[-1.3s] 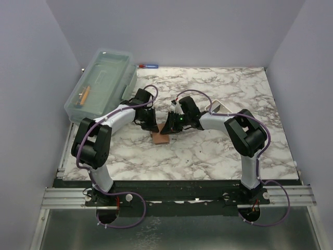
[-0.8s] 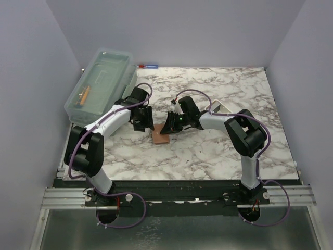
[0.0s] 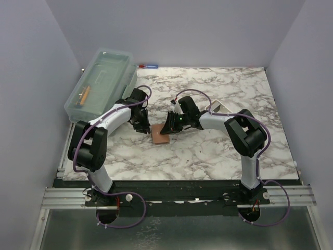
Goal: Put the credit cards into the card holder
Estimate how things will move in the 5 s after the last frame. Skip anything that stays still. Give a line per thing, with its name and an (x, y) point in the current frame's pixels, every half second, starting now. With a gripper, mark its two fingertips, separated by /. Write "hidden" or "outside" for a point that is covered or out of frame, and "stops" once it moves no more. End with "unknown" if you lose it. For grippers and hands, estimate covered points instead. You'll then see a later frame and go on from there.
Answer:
robot's left gripper: (147, 133)/(150, 132) (149, 133)/(149, 133) (154, 131)/(154, 131) (156, 133)/(156, 133) (157, 133)/(157, 133) (157, 132)/(157, 132) (158, 132)/(158, 132) (159, 132)/(159, 132) (159, 133)/(159, 133) stops

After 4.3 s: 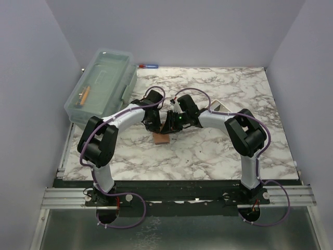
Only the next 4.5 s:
brown leather card holder: (161, 134) (161, 134) (161, 134) (161, 134) (158, 133) (159, 116) (164, 80) (162, 82) (159, 85) (157, 87)
robot's left gripper: (159, 134)/(159, 134) (158, 135)/(159, 135) (149, 134)/(160, 132) (150, 118)/(168, 117) (152, 117)/(169, 117) (140, 113)/(158, 113) (136, 110)/(155, 109) (137, 111)/(155, 110) (143, 99)/(161, 99) (112, 73)/(132, 73)
robot's right gripper: (161, 133)/(163, 134) (162, 133)/(164, 134) (162, 133)/(164, 133) (163, 135)/(171, 136) (159, 137)/(165, 138) (162, 130)/(162, 130) (168, 85)/(168, 85) (161, 88)/(168, 93) (193, 83)/(207, 82) (236, 87)/(254, 82)

